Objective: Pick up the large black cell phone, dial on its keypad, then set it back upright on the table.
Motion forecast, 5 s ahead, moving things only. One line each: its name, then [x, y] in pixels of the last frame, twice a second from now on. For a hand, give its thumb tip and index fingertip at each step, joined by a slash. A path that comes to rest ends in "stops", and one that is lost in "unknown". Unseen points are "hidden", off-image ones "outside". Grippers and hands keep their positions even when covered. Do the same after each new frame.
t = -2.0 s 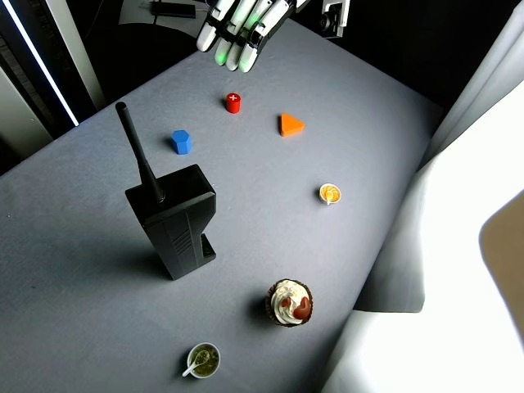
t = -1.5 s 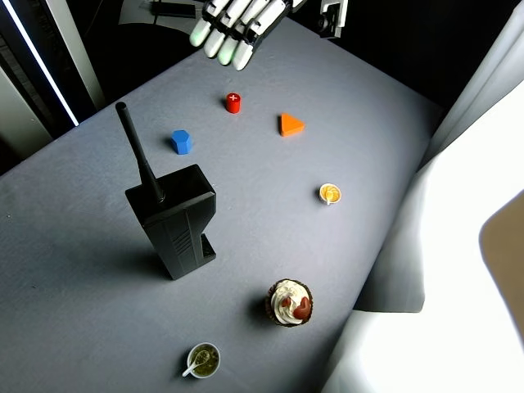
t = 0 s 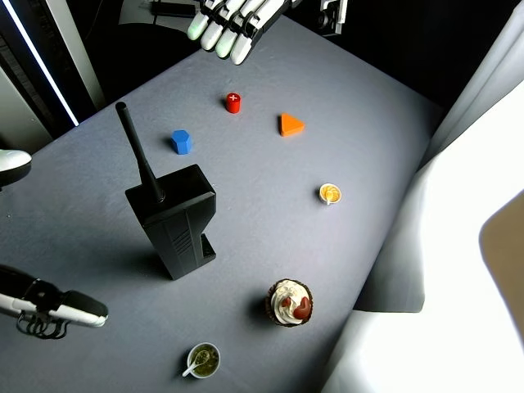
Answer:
large black cell phone: [173, 214] [173, 214] [173, 214] [173, 214] [173, 214] [173, 214] [173, 214] [174, 198] [176, 178] [175, 159] [166, 143]
left robot hand: [30, 161]/[106, 314] [67, 162]/[139, 305] [102, 160]/[169, 290] [124, 157]/[191, 280] [140, 158]/[207, 280] [151, 160]/[219, 272] [167, 172]/[233, 252] [168, 158]/[235, 218] [166, 136]/[233, 179] [159, 118]/[231, 145] [138, 108]/[227, 126]
right robot hand: [216, 15]/[192, 37] [218, 15]/[193, 37] [217, 15]/[193, 37] [216, 15]/[191, 37] [215, 15]/[191, 37] [215, 15]/[190, 37] [215, 15]/[191, 37] [217, 17]/[191, 37] [219, 20]/[190, 37] [226, 27]/[194, 44] [248, 49]/[214, 73]

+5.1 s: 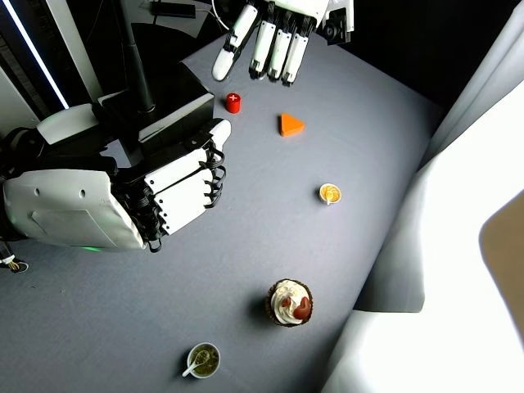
large black cell phone: [164, 140] [165, 147] [179, 136] [180, 137] [183, 142] [181, 135] [182, 136] [183, 136] [183, 141] [181, 164] [180, 186]
left robot hand: [133, 106]/[227, 122] [133, 112]/[228, 129] [151, 106]/[238, 118] [152, 107]/[239, 119] [155, 110]/[243, 123] [153, 105]/[242, 117] [154, 105]/[242, 118] [154, 105]/[243, 118] [154, 111]/[244, 123] [152, 135]/[243, 147] [150, 160]/[242, 170]
right robot hand: [253, 53]/[218, 79] [250, 75]/[215, 110] [234, 99]/[205, 123] [220, 109]/[194, 132] [233, 118]/[209, 142] [265, 100]/[248, 125] [259, 98]/[240, 123] [253, 96]/[232, 120] [243, 89]/[222, 112] [221, 56]/[205, 84] [198, 24]/[188, 56]

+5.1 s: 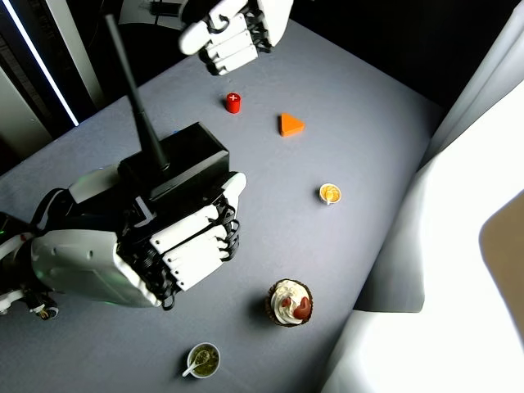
large black cell phone: [179, 191] [177, 196] [169, 200] [165, 203] [160, 204] [158, 198] [157, 199] [157, 200] [157, 203] stops
left robot hand: [149, 165]/[242, 174] [150, 170]/[235, 181] [144, 174]/[225, 186] [140, 175]/[219, 189] [136, 176]/[212, 189] [133, 172]/[210, 182] [133, 173]/[209, 182] [133, 174]/[209, 184] [133, 176]/[216, 190] [135, 175]/[223, 197] [137, 169]/[228, 203]
right robot hand: [193, 18]/[184, 50] [195, 36]/[208, 62] [207, 50]/[213, 63] [222, 52]/[216, 66] [222, 54]/[217, 69] [221, 52]/[214, 68] [218, 50]/[211, 67] [217, 50]/[211, 67] [216, 50]/[210, 67] stops

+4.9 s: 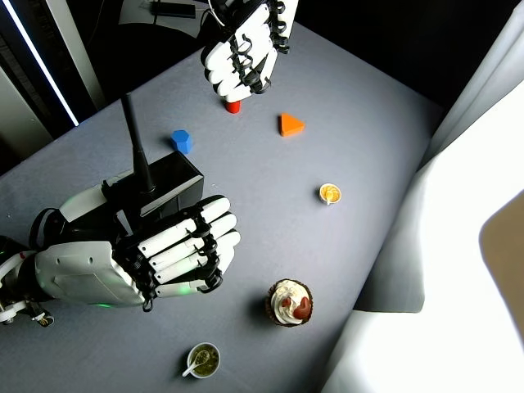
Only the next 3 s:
large black cell phone: [160, 205] [155, 207] [150, 208] stops
left robot hand: [138, 173]/[227, 201] [134, 156]/[232, 214] [123, 141]/[233, 227] [79, 131]/[219, 233] [48, 164]/[150, 261] [18, 197]/[81, 288] [0, 217]/[39, 305]
right robot hand: [214, 48]/[206, 66] [212, 47]/[205, 66] [211, 47]/[205, 65] [213, 47]/[206, 65] [220, 48]/[215, 65] [227, 50]/[224, 65] [231, 51]/[229, 66]

